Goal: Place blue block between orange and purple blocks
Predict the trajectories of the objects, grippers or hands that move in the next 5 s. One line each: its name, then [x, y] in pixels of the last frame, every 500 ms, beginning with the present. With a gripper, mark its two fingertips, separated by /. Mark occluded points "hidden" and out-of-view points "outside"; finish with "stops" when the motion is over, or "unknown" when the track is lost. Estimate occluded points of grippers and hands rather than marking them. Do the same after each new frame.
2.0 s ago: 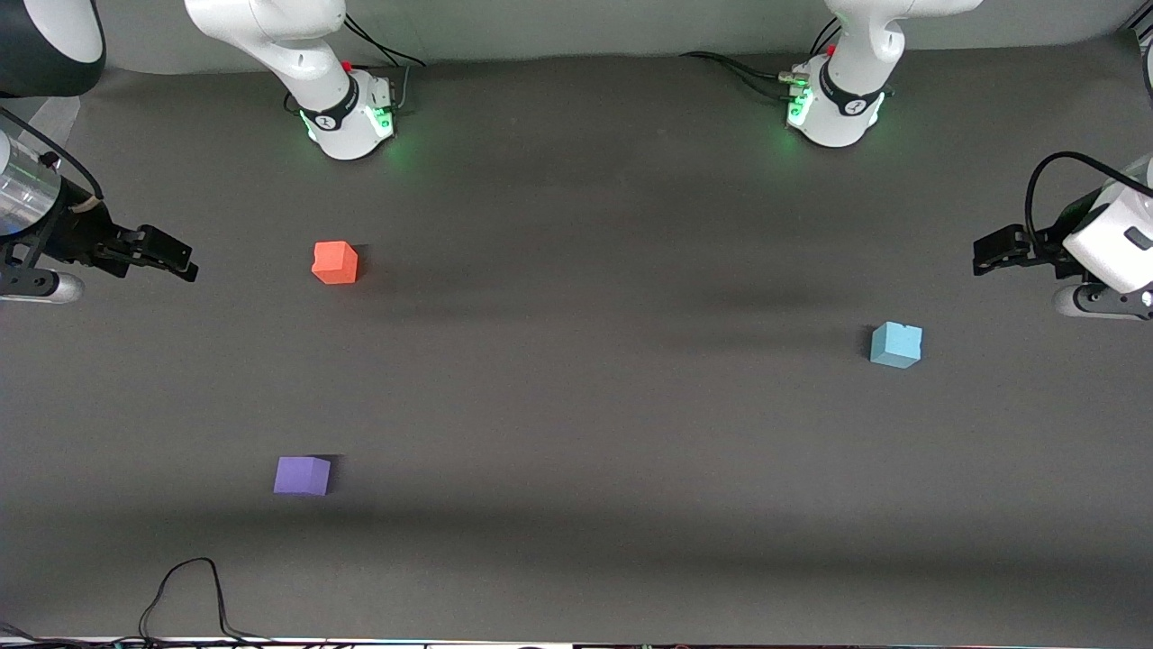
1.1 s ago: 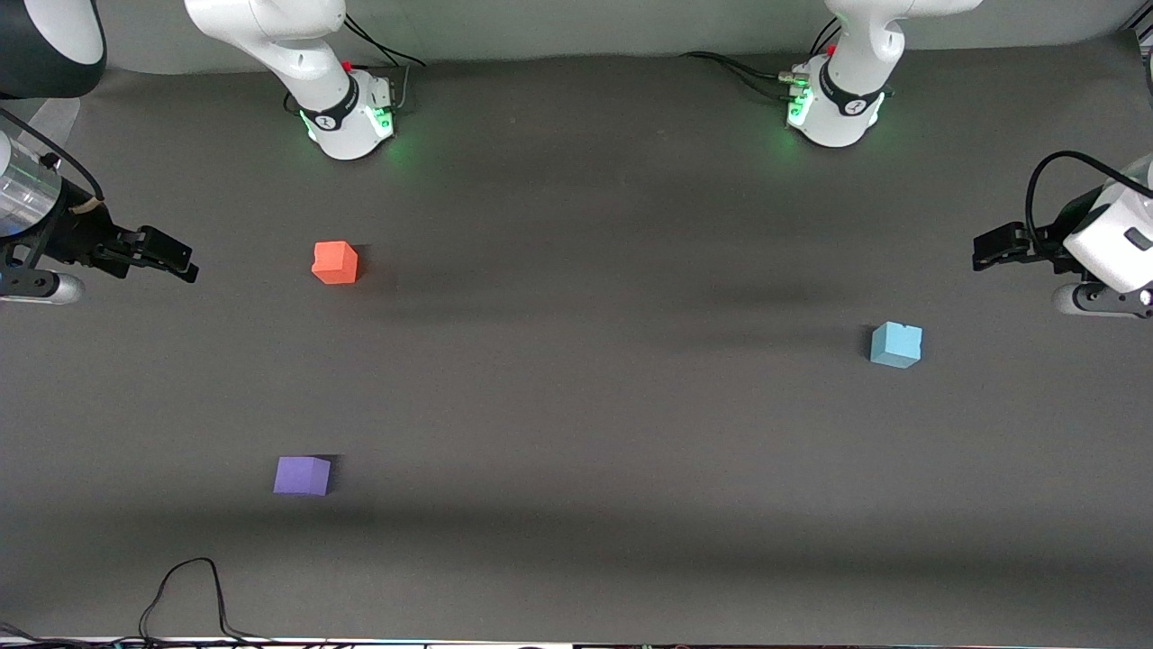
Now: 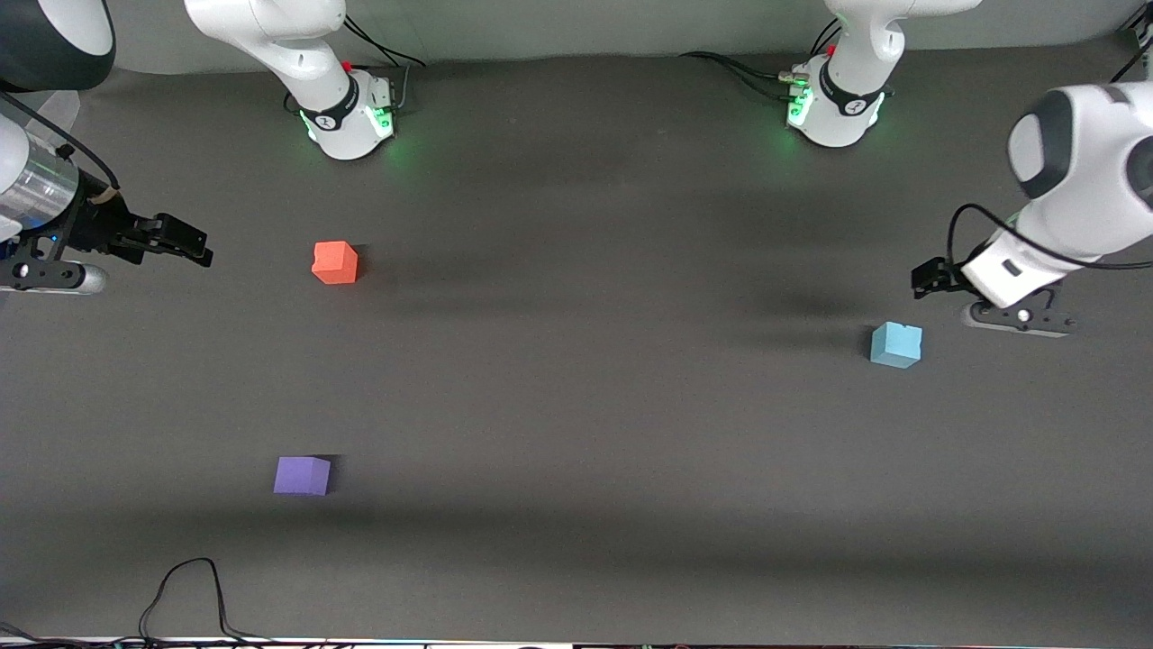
light blue block: [895, 344] [895, 344] [895, 344] [895, 344] [895, 344] [894, 344] [897, 343] [899, 310] hidden hidden hidden
robot's left gripper: [917, 294]/[977, 301] [884, 324]/[938, 331] [868, 339]/[918, 347] [869, 341]/[918, 348] [867, 346]/[916, 352] [869, 348]/[907, 353] [875, 348]/[907, 352] [893, 311]/[931, 314] [746, 289]/[783, 290] [594, 280]/[627, 280] [566, 284]/[594, 281]
robot's right gripper: [144, 257]/[207, 260] [147, 256]/[210, 258] [123, 255]/[188, 258] [121, 270]/[183, 274] stops

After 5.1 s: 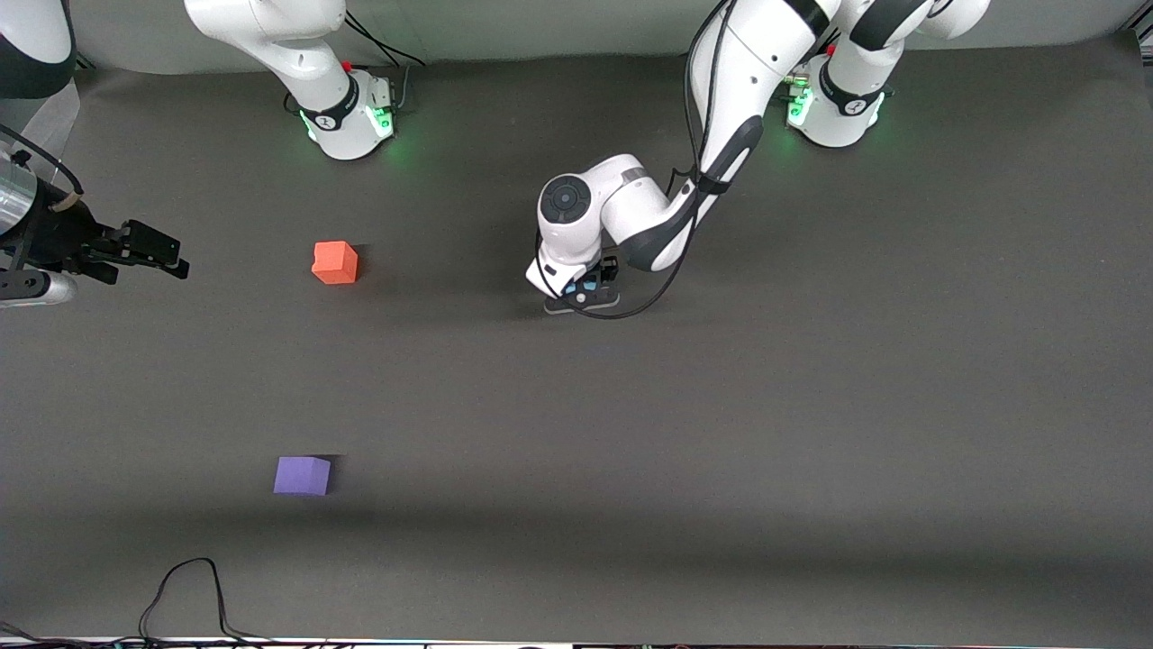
light blue block: hidden hidden [580, 292] [580, 292] [580, 292] [580, 292] [580, 292] [579, 293] [577, 294] [534, 309] [406, 339]
robot's left gripper: [565, 289]/[593, 285] [559, 301]/[601, 294] [597, 298]/[650, 292] [808, 337]/[871, 335] [940, 319]/[1009, 318] [969, 288]/[1043, 288] [976, 277]/[1052, 278] stops
robot's right gripper: [119, 277]/[183, 272] [123, 282]/[188, 277] [128, 283]/[192, 279] [245, 284]/[306, 276] [455, 286]/[513, 277] [556, 287]/[606, 281] [550, 298]/[595, 292] [549, 301]/[592, 295] [558, 302]/[585, 299] [533, 315]/[561, 313] [370, 348]/[402, 346]

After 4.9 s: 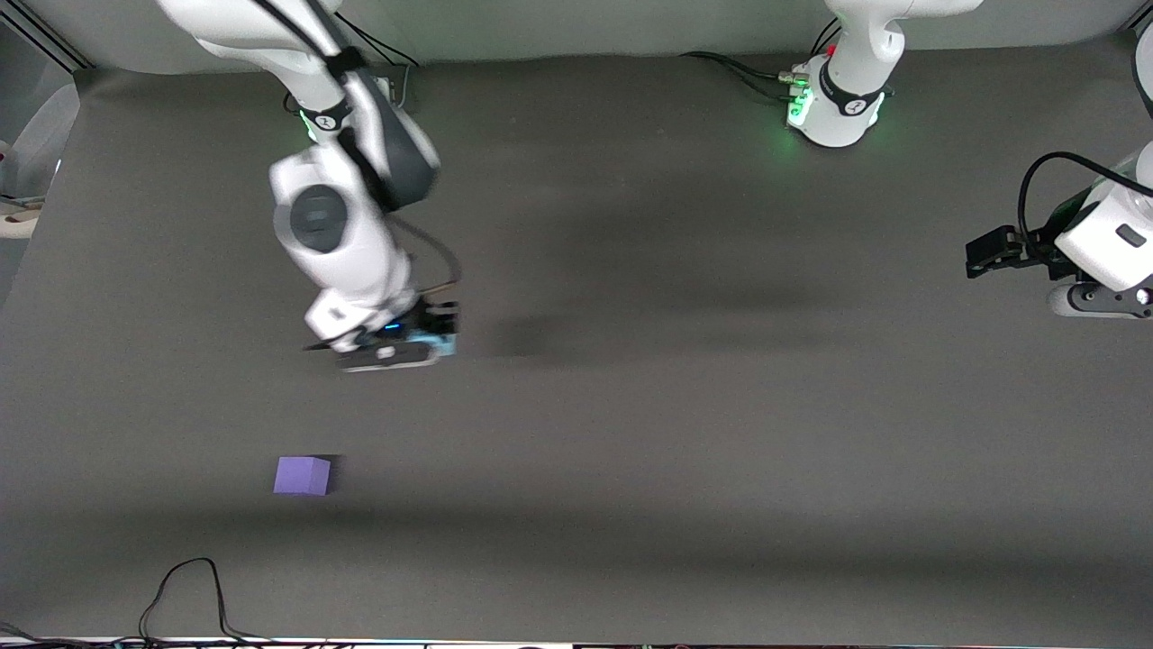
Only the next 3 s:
light blue block: [432, 334] [312, 357] stops
robot's right gripper: [408, 341]/[440, 339] [287, 365]/[315, 363] [298, 364]/[324, 362] [299, 363]/[332, 361] [272, 367]/[317, 364] [167, 340]/[219, 330] [101, 285]/[166, 275]

